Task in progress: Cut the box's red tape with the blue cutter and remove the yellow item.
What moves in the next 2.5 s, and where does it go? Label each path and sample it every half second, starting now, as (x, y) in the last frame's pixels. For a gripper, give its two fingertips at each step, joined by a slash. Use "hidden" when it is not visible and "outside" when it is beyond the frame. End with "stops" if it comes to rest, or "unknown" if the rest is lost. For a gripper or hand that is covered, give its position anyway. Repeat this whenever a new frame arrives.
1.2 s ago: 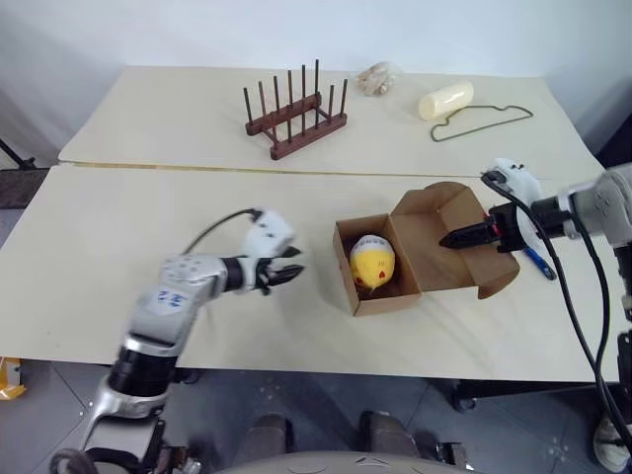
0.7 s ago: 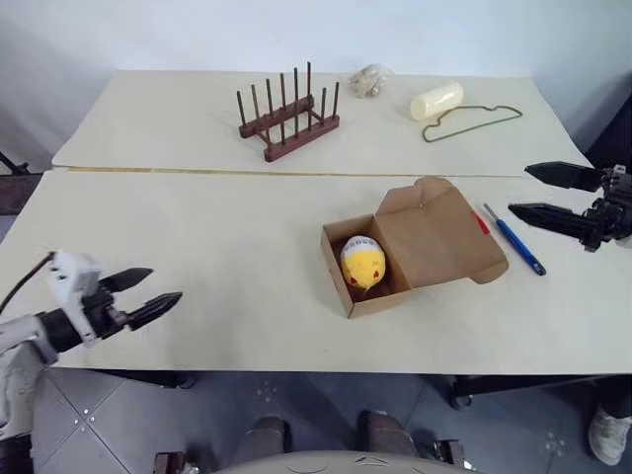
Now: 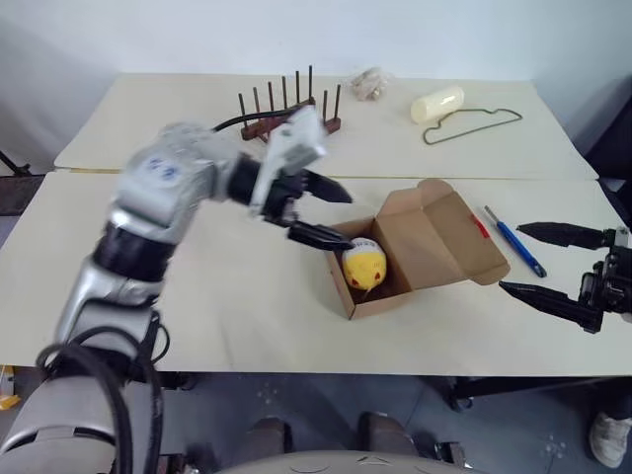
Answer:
yellow plush toy: (363, 264) (370, 263) (385, 249) (371, 218) (216, 184) (188, 251)
left gripper: (353, 200)/(355, 246) (378, 244)/(367, 278) (389, 235)/(384, 256) (366, 204)/(369, 214) (202, 183)/(210, 190) (150, 234)/(174, 250)
right gripper: (516, 227)/(499, 283) (501, 238)/(480, 292) (490, 242)/(468, 293) (467, 246)/(447, 295) (404, 245)/(393, 298) (372, 240)/(365, 296)

